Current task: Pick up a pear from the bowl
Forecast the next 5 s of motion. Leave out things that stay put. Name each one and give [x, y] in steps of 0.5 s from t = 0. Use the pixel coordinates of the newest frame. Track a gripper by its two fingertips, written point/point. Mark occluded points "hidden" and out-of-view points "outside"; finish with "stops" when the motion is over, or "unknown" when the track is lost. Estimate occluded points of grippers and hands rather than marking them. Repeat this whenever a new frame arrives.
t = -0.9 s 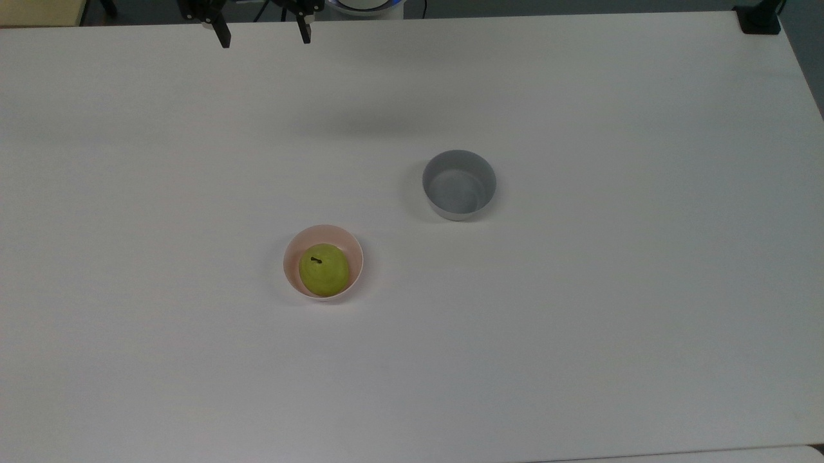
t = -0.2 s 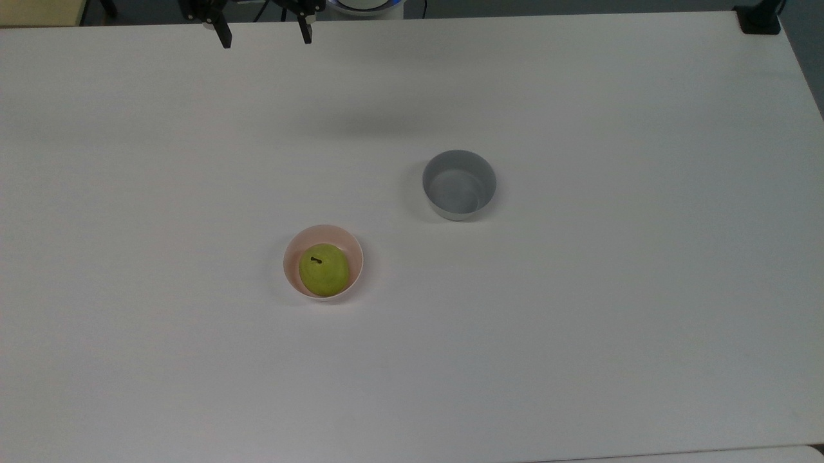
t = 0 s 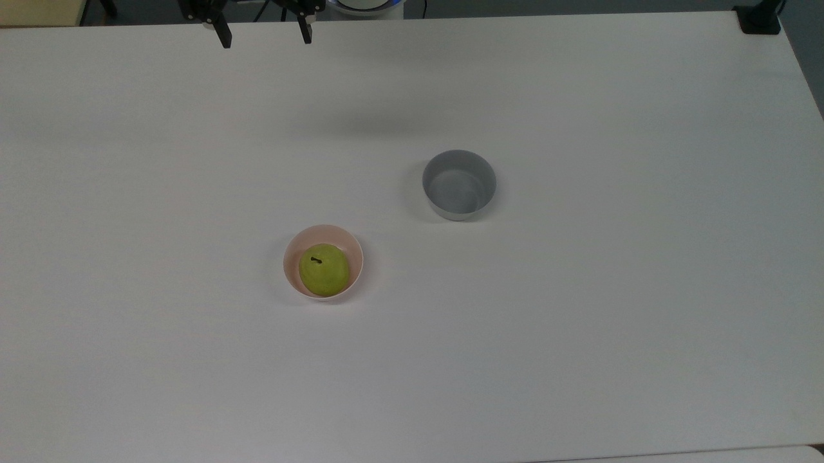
green pear: [324, 270] [324, 270] [324, 270] [324, 270] [324, 270] [324, 270] [324, 270] [324, 270] [322, 271] [316, 271] [297, 260]
gripper: [232, 44]/[305, 40] [231, 47]/[303, 43] [213, 87]/[287, 81] [234, 127]/[307, 121] [269, 193]/[336, 187] [293, 234]/[356, 234] [287, 251]/[349, 250] [290, 263]/[349, 261] [299, 269]/[340, 267] [294, 269]/[335, 269] [274, 256]/[319, 257]

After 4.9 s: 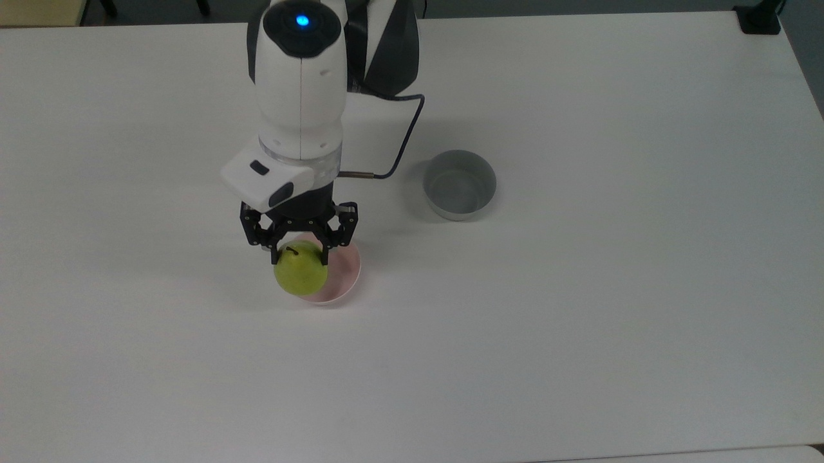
green pear: [300, 269] [287, 226] [279, 170] [211, 156] [162, 192] [147, 235] [143, 262] [150, 273] stops
gripper: [276, 261]/[321, 262] [260, 216]/[308, 219] [251, 160]/[300, 158] [179, 150]/[228, 143] [129, 185]/[178, 180] [122, 236]/[169, 233] [116, 256]/[160, 255] [127, 269]/[168, 269] [115, 265]/[175, 265] [98, 240]/[163, 240] [103, 155]/[171, 154]

